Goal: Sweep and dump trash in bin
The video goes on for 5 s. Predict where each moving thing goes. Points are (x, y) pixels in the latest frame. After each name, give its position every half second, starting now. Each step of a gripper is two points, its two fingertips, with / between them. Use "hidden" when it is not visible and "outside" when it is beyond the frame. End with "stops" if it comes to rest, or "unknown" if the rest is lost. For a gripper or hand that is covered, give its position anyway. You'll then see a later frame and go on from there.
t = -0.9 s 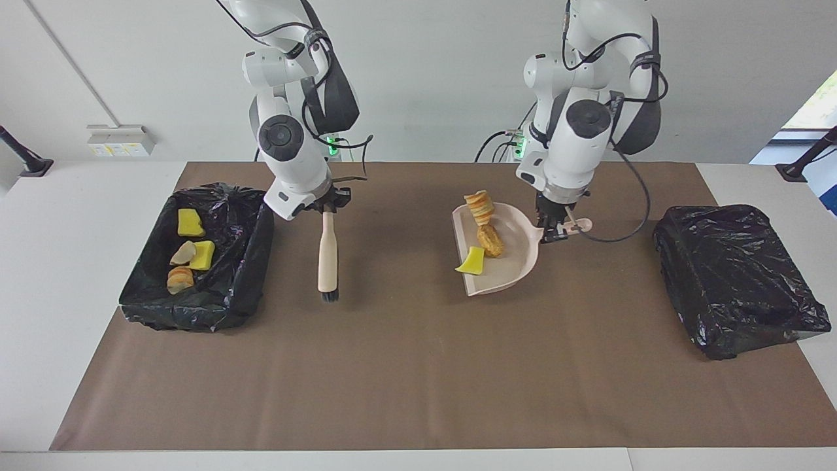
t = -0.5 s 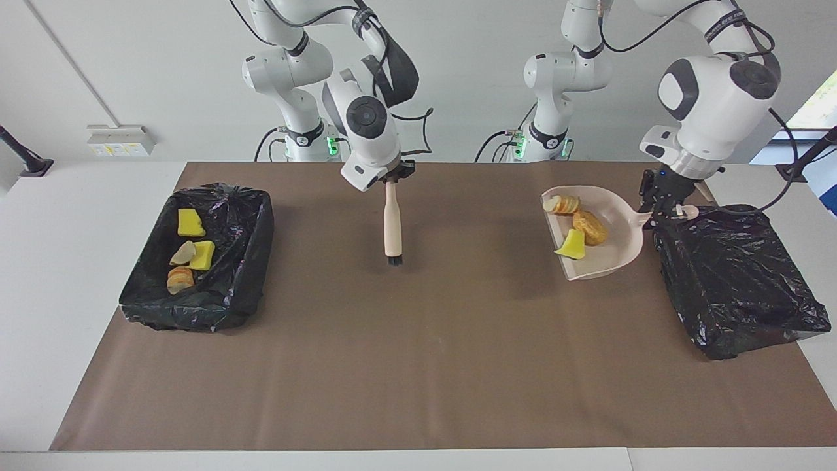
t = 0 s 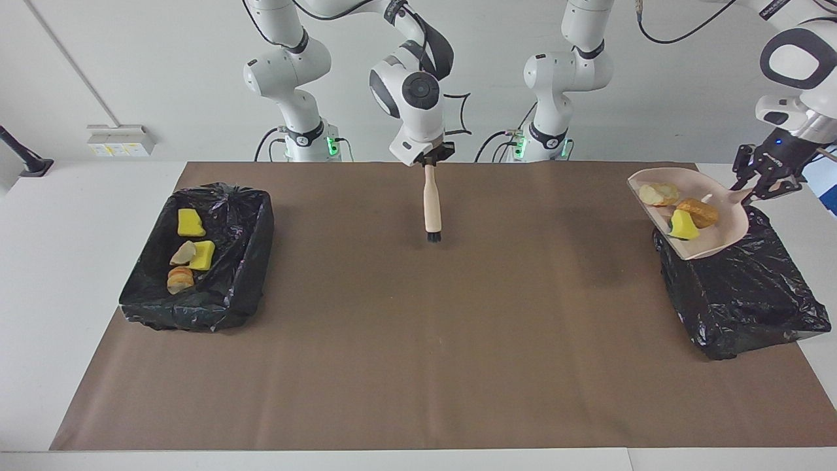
pink dustpan: (692, 211) (781, 216) (802, 239) (805, 246) (799, 234) (761, 221) (681, 244) (549, 283) (485, 297) (453, 322) (448, 320)
striped croissant: (658, 195) (739, 200) (760, 223) (763, 231) (708, 256) stops
golden bread roll: (698, 211) (788, 216) (809, 237) (813, 244) (749, 262) hidden (743, 258) stops
yellow sponge wedge: (683, 225) (769, 232) (789, 253) (791, 261) (738, 287) stops
robot's left gripper: (735, 193)/(745, 203) outside outside outside outside (835, 168)/outside (677, 210)/(690, 218) (557, 239)/(570, 243) (484, 252)/(497, 253) (440, 279)/(453, 278) (439, 282)/(452, 281)
robot's right gripper: (424, 164)/(433, 163) (424, 168)/(432, 168) (424, 168)/(433, 167) (418, 169)/(439, 168) (408, 185)/(440, 184) (349, 219)/(387, 220) (298, 220)/(340, 223) (213, 187)/(257, 190) (184, 152)/(226, 155) stops

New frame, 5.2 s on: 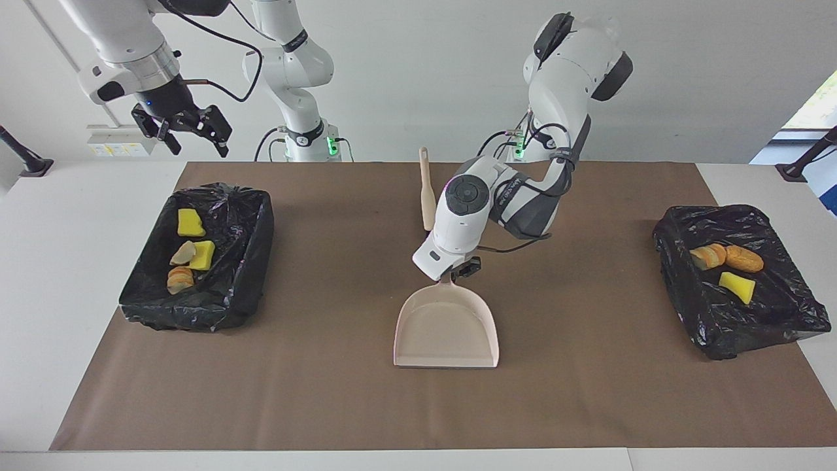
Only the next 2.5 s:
robot's left gripper: (440, 279)/(453, 279) (442, 265)/(470, 265) (524, 239)/(566, 235) (609, 178)/(654, 177) (647, 134)/(694, 135) (654, 136)/(702, 136)

